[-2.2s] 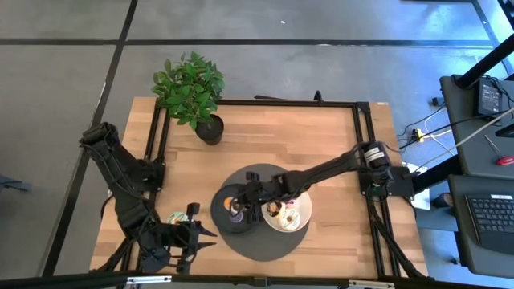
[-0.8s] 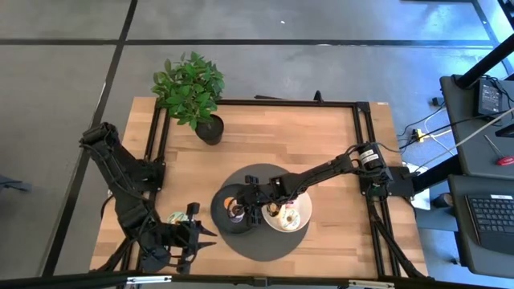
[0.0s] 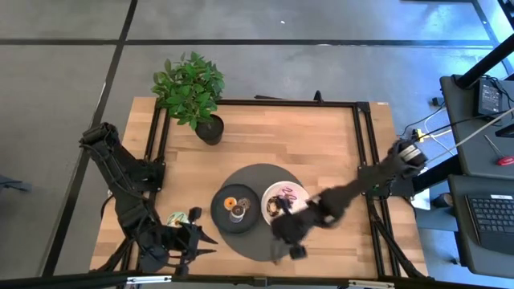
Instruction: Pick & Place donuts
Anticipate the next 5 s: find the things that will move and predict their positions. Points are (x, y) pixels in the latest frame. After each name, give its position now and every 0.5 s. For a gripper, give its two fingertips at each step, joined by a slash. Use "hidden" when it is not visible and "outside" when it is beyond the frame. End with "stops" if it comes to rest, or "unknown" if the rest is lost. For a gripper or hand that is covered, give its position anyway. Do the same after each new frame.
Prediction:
green frosted donut: (177, 221) (177, 221) (177, 221) (178, 221) (178, 221) (178, 221) (179, 222) (193, 222) (226, 210) (244, 193) (248, 190)
robot's left gripper: (217, 244)/(216, 250) (207, 242)/(206, 247) (170, 215)/(172, 216) (170, 219)/(173, 222) (176, 223)/(183, 229) (169, 219)/(176, 223) (169, 218)/(173, 220) (184, 222)/(184, 222) (226, 205)/(226, 206) (241, 183)/(241, 184) (242, 184)/(243, 185)
robot's right gripper: (274, 239)/(272, 234) (301, 246)/(299, 241) (302, 236)/(301, 232) (302, 236)/(301, 232) (302, 236)/(301, 232) (302, 236)/(301, 231) (299, 231)/(298, 226) (298, 230)/(297, 225) (287, 212)/(287, 207) (269, 207)/(270, 202) (254, 210)/(257, 196)

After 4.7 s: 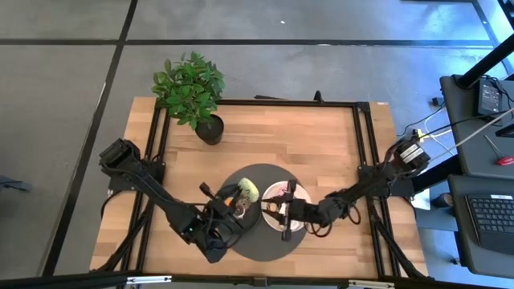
green frosted donut: (248, 190) (249, 189) (249, 188) (248, 187) (247, 187) (263, 203) (297, 211) (314, 222) (309, 212) (305, 208) (303, 208)
robot's left gripper: (242, 185)/(243, 185) (242, 185)/(243, 185) (243, 186)/(243, 187) (243, 186)/(243, 187) (239, 188)/(243, 192) (224, 206)/(228, 213) (230, 208)/(233, 215) (242, 208)/(245, 215) stops
robot's right gripper: (261, 209)/(262, 202) (252, 212)/(256, 197) (254, 199)/(258, 188) (254, 192)/(256, 189) (255, 190)/(256, 189) (271, 203)/(272, 201) (315, 215)/(315, 213) (319, 214)/(318, 212) (314, 206)/(313, 205) (312, 206)/(311, 205) (309, 204)/(308, 203)

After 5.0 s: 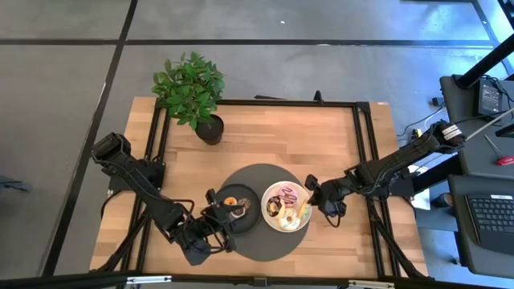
robot's left gripper: (245, 206)/(248, 213) (245, 206)/(248, 213) (246, 204)/(249, 210) (246, 205)/(249, 211) (246, 205)/(249, 212) (246, 204)/(248, 211) (227, 197)/(230, 204) (231, 207)/(233, 214) (233, 192)/(233, 199) (211, 164)/(210, 170) (202, 158)/(201, 164)
robot's right gripper: (309, 204)/(308, 203) (309, 205)/(307, 202) (310, 206)/(306, 202) (307, 203)/(303, 199) (303, 204)/(299, 200) (301, 203)/(297, 199) (306, 201)/(304, 195) (313, 193)/(313, 188) (315, 187)/(315, 181) (320, 177)/(320, 172) (321, 177)/(321, 171)

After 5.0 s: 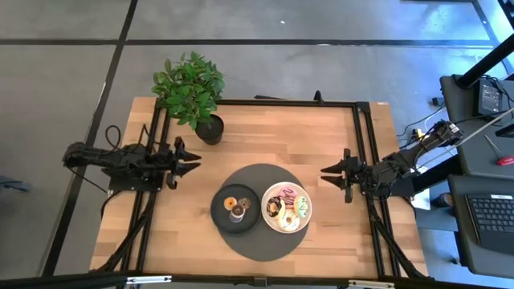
robot's right gripper: (321, 177)/(321, 171) (320, 174)/(320, 168) (318, 173)/(319, 168) (323, 168)/(324, 162) (326, 169)/(326, 164) (329, 185)/(327, 179) (335, 188)/(332, 182) (327, 181)/(326, 175) (322, 158)/(323, 152) (322, 152)/(324, 146) (322, 152)/(324, 146)

